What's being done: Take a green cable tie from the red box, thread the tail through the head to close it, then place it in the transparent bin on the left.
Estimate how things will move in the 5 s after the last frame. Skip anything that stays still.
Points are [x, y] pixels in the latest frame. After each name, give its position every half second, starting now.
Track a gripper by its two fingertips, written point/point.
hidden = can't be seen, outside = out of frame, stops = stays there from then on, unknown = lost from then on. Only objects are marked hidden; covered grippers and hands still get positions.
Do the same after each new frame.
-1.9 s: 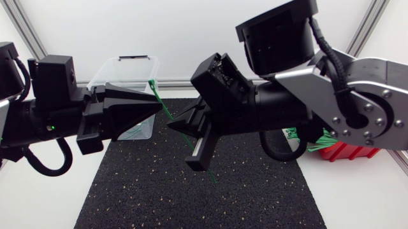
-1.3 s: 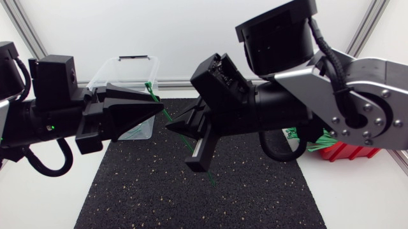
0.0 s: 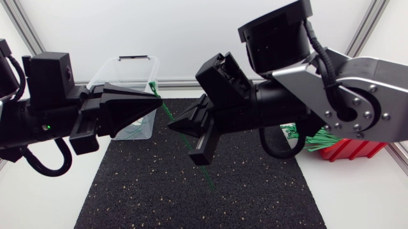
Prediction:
green cable tie: [181, 134] [180, 136] [177, 138] [171, 145] [168, 148] [162, 152] [156, 156] [154, 156] [157, 151] [163, 144] [169, 141]
robot's left gripper: [162, 100]/[163, 103] [162, 100]/[163, 102] [163, 101]/[163, 101] [165, 105]/[165, 105] [167, 108]/[167, 108] [166, 109]/[166, 110] [157, 110]/[157, 110] [159, 117]/[159, 117] [166, 114]/[166, 114] [181, 96]/[181, 96] [188, 96]/[188, 96]
robot's right gripper: [166, 127]/[166, 127] [165, 127]/[165, 127] [163, 130]/[163, 130] [153, 141]/[153, 141] [151, 144]/[151, 144] [156, 143]/[164, 130] [176, 140]/[184, 123] [204, 160]/[214, 129] [204, 159]/[217, 124] [200, 151]/[204, 119] [185, 162]/[182, 132]

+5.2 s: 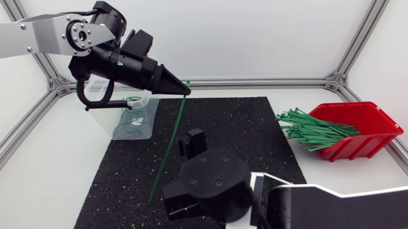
green cable tie: [171, 141] [173, 137] [167, 142] [165, 146] [164, 149] [162, 151] [161, 151] [160, 152] stops
robot's left gripper: [191, 95]/[191, 95] [194, 92]/[194, 92] [192, 98]/[192, 98] [190, 104]/[190, 104] [192, 108]/[192, 108] [191, 110]/[191, 110] [191, 112]/[191, 112] stops
robot's right gripper: [182, 167]/[177, 138] [175, 176]/[165, 150] [165, 183]/[152, 160] [152, 188]/[135, 170] [150, 191]/[134, 178] [144, 191]/[136, 185] [139, 189]/[133, 185] [136, 183]/[131, 179] [136, 182]/[131, 179] [135, 187]/[131, 184] [133, 188]/[130, 186]

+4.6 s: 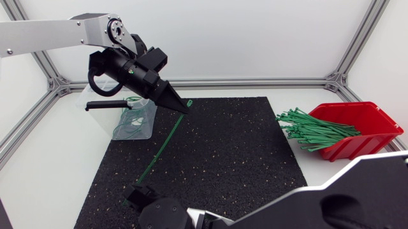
green cable tie: [159, 153] [159, 155] [160, 157] [163, 160] [162, 159] [164, 157] [165, 156] [168, 158] [169, 151] [175, 139] [180, 127]
robot's left gripper: [189, 114]/[189, 114] [190, 115]/[190, 115] [190, 116]/[190, 116] [187, 119]/[187, 119] [183, 122]/[183, 122] [179, 125]/[179, 125] [176, 130]/[176, 130] [174, 132]/[174, 132] [172, 121]/[172, 121] [168, 105]/[168, 105] [170, 90]/[170, 90]
robot's right gripper: [135, 187]/[131, 184] [133, 188]/[130, 187] [133, 188]/[132, 188] [131, 184]/[131, 184] [133, 172]/[133, 172] [146, 168]/[146, 168] [147, 177]/[147, 177] [155, 182]/[155, 182] [161, 173]/[161, 173] [174, 152]/[174, 152] [175, 136]/[175, 136]

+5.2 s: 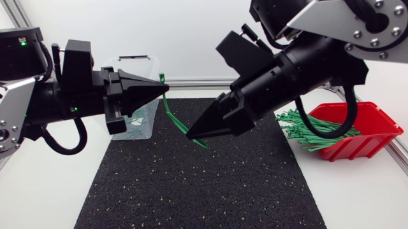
green cable tie: [182, 123] [188, 136] [193, 142] [193, 137] [192, 139] [190, 138] [189, 136] [190, 135] [190, 133] stops
robot's left gripper: [169, 89]/[169, 89] [177, 107]/[177, 107] [181, 111]/[181, 111] [183, 115]/[183, 115] [182, 114]/[182, 114] [182, 114]/[182, 114] [184, 114]/[184, 114] [184, 116]/[184, 116] [186, 116]/[186, 116] [186, 115]/[186, 115] [188, 118]/[188, 118]
robot's right gripper: [184, 139]/[184, 139] [188, 145]/[188, 145] [194, 151]/[194, 151] [183, 131]/[183, 131] [183, 144]/[183, 144] [179, 134]/[179, 134] [176, 136]/[176, 136] [179, 127]/[179, 127] [178, 126]/[178, 126] [180, 122]/[180, 122] [180, 121]/[180, 121]

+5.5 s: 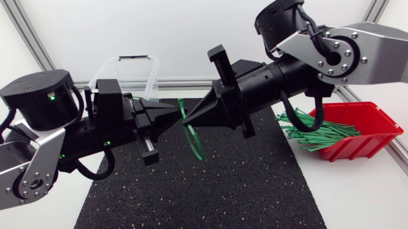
green cable tie: [192, 131] [193, 131] [193, 132] [194, 131] [196, 131] [196, 131] [198, 134] [195, 137] [186, 147] [182, 153] [183, 154]
robot's left gripper: [188, 111]/[188, 111] [188, 114]/[188, 114] [190, 114]/[190, 114] [191, 118]/[191, 118] [191, 116]/[191, 116] [192, 115]/[192, 115] [195, 120]/[195, 120] [192, 123]/[192, 123] [187, 134]/[187, 134] [183, 138]/[183, 138] [185, 140]/[185, 140]
robot's right gripper: [180, 124]/[180, 124] [182, 123]/[182, 123] [182, 121]/[182, 121] [183, 117]/[183, 117] [184, 117]/[184, 117] [185, 116]/[185, 116] [184, 110]/[185, 113] [184, 102]/[190, 113] [187, 107]/[193, 115] [175, 113]/[179, 119] [170, 119]/[174, 124]

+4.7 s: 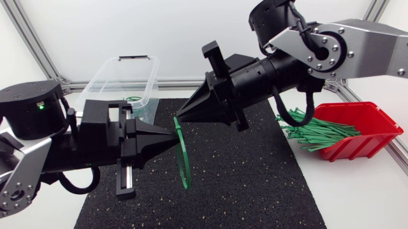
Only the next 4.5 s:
green cable tie: [182, 154] [183, 153] [184, 153] [191, 156] [199, 158] [204, 157] [199, 155] [186, 137] [158, 97] [130, 82]
robot's left gripper: [184, 139]/[184, 139] [185, 138]/[185, 138] [185, 138]/[185, 138] [190, 141]/[190, 141] [202, 151]/[202, 151] [206, 150]/[206, 150] [204, 149]/[204, 149] [189, 128]/[189, 128] [162, 93]/[162, 93] [116, 57]/[117, 57]
robot's right gripper: [174, 115]/[178, 120] [170, 119]/[174, 124] [170, 121]/[173, 125] [174, 123]/[174, 123] [177, 127]/[177, 127] [178, 120]/[178, 120] [178, 118]/[178, 118] [180, 107]/[189, 115] [219, 93]/[228, 99] [237, 94]/[248, 96]

